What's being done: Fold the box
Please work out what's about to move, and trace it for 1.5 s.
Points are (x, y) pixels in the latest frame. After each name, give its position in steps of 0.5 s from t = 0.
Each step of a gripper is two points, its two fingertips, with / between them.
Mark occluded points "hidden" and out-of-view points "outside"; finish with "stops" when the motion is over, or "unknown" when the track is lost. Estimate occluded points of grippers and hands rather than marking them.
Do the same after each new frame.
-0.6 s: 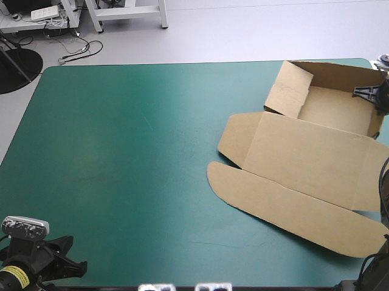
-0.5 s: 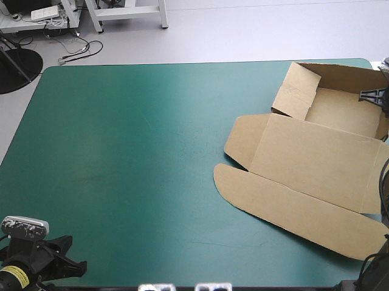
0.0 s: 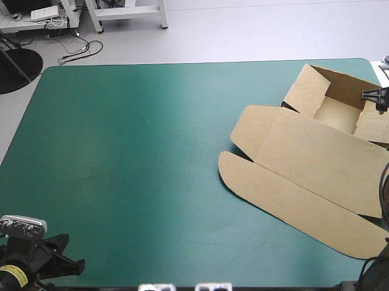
left gripper: (68, 236)/(84, 263) (62, 230)/(80, 257) (63, 234)/(80, 264) (65, 239)/(80, 272)
right gripper: (362, 97)/(363, 93) (351, 72)/(352, 69) (335, 147)/(346, 136) (318, 226)/(340, 206)

